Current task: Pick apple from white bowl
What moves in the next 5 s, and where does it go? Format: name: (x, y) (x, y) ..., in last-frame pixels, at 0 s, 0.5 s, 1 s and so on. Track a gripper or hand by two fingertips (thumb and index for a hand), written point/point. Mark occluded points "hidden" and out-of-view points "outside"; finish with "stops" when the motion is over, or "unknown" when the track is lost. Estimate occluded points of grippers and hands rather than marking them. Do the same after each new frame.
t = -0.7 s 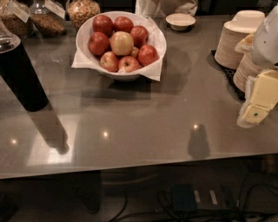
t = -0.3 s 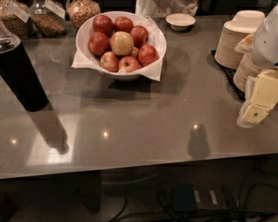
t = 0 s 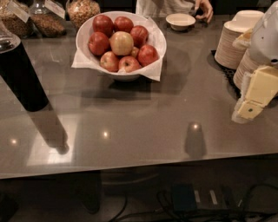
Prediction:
small paper bowl: (181, 22) (181, 22) (182, 22) (184, 22) hidden hidden (193, 21) (191, 21) (190, 21) (189, 21) (188, 21)
robot gripper: (237, 119)/(234, 45) (216, 105)/(222, 33) (194, 91)/(210, 23) (172, 77)/(196, 14) (155, 68)/(179, 9) (141, 62)/(162, 8) (129, 60)/(146, 10) (123, 58)/(141, 13) (119, 58)/(134, 19) (115, 57)/(126, 26) (114, 58)/(123, 30)
human hand: (196, 17)/(208, 23) (194, 13)/(199, 24) (193, 15)/(197, 23) (194, 17)/(198, 21) outside outside (203, 16)/(204, 23) (201, 16)/(201, 24) outside outside outside

